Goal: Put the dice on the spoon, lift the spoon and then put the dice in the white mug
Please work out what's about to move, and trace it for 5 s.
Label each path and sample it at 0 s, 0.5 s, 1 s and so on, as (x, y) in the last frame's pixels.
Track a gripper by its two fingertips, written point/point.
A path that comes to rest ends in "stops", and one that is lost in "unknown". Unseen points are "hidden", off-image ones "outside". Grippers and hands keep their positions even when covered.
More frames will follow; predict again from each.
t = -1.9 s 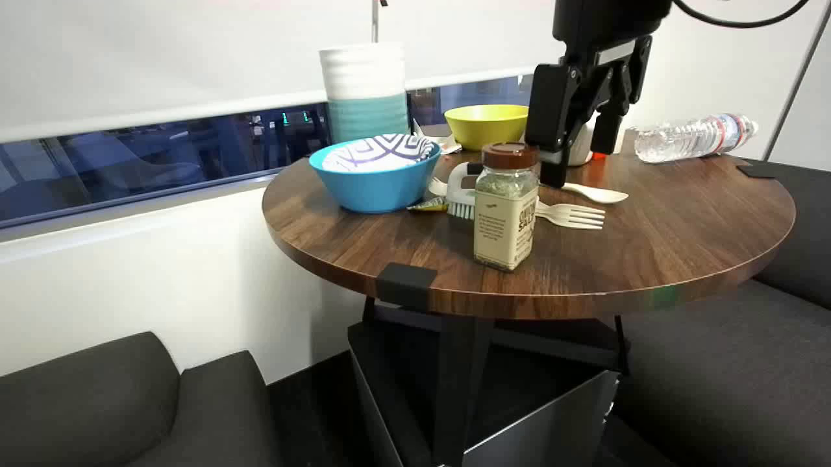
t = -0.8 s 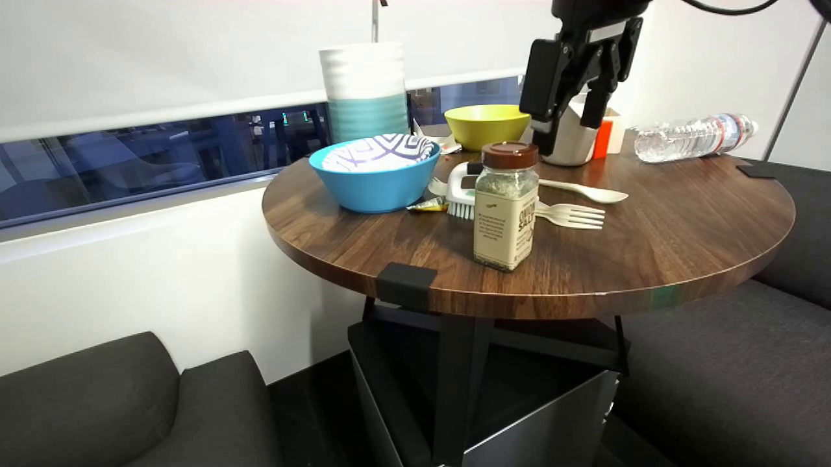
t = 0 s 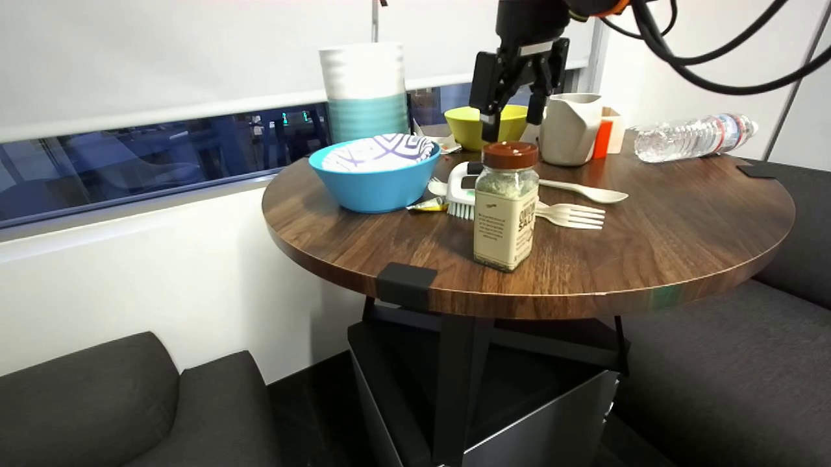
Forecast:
pale wooden dice: hidden hidden hidden hidden hidden (575, 160) (595, 168) (608, 178) stops
gripper: (532, 123)/(491, 141) (515, 145)/(479, 164) (509, 157)/(484, 171) (501, 163)/(489, 170) (517, 159)/(506, 166) (567, 155)/(556, 164) (603, 165)/(592, 175) (615, 177)/(604, 187) stops

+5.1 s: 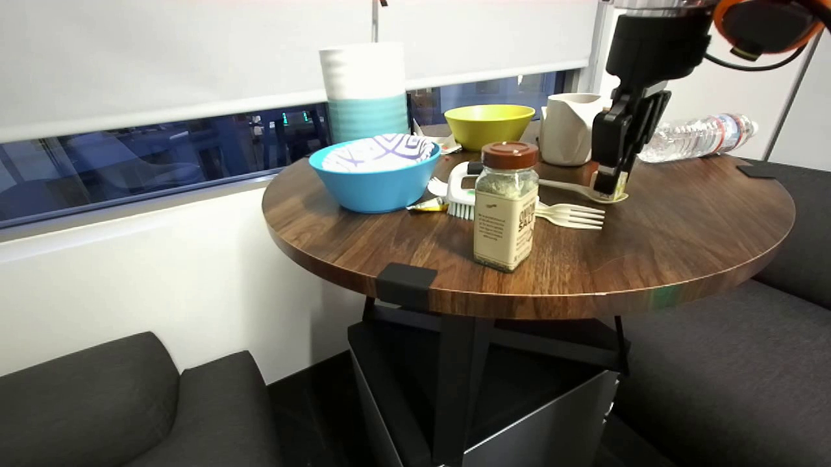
pale wooden dice: (608, 184) (608, 184) (608, 184) (608, 184) (607, 184) (606, 183) (605, 182) (609, 156) (614, 130) (616, 104) (617, 77)
cream plastic spoon: (576, 189) (576, 189) (576, 189) (576, 189) (576, 189) (575, 188) (574, 187) (577, 163) (580, 139) (583, 113) (586, 84)
gripper: (614, 182)/(603, 191) (620, 174)/(598, 191) (610, 155)/(577, 177) (589, 161)/(554, 180) (568, 178)/(546, 191) (554, 184)/(550, 187) (553, 182)/(548, 184) (555, 152)/(549, 154) (559, 126)/(554, 129) (563, 112)/(558, 114) (580, 67)/(574, 68)

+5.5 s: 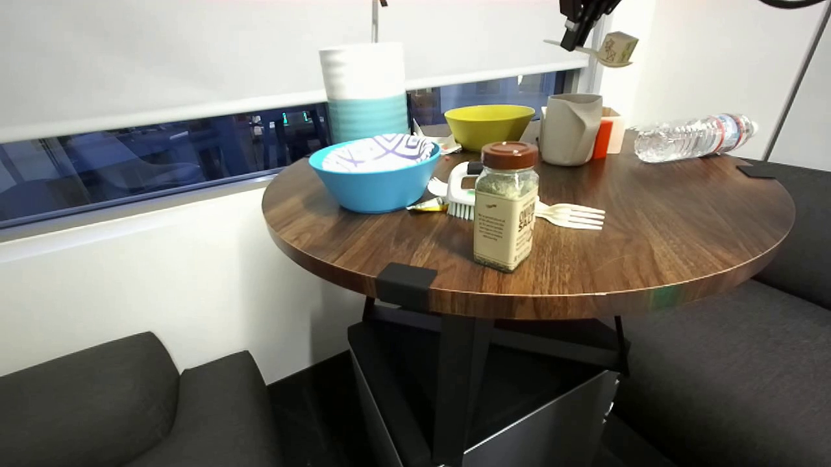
pale wooden dice: (618, 49) (592, 55) (581, 64) (574, 75) (580, 81) (599, 87) (599, 87) hidden hidden hidden hidden
cream plastic spoon: (590, 53) (568, 56) (556, 59) (547, 65) (549, 66) (557, 58) (557, 55) (559, 39) (578, 47) (601, 60) (620, 106)
gripper: (573, 47)/(567, 48) (553, 49)/(548, 49) (543, 51)/(538, 52) (537, 57)/(532, 58) (539, 56)/(535, 57) (546, 46)/(542, 47) (546, 42)/(542, 42) (548, 22)/(543, 22) (558, 25)/(553, 26) (579, 40)/(575, 41) (593, 101)/(590, 103)

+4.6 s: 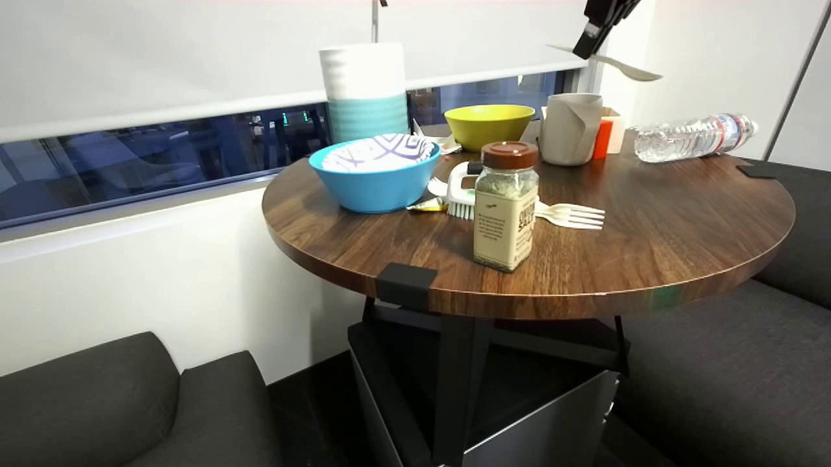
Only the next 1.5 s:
cream plastic spoon: (605, 62) (621, 117) (601, 179) (594, 194)
gripper: (584, 54)/(580, 56) (593, 112)/(590, 114) (578, 173)/(575, 176) (571, 185)/(565, 191)

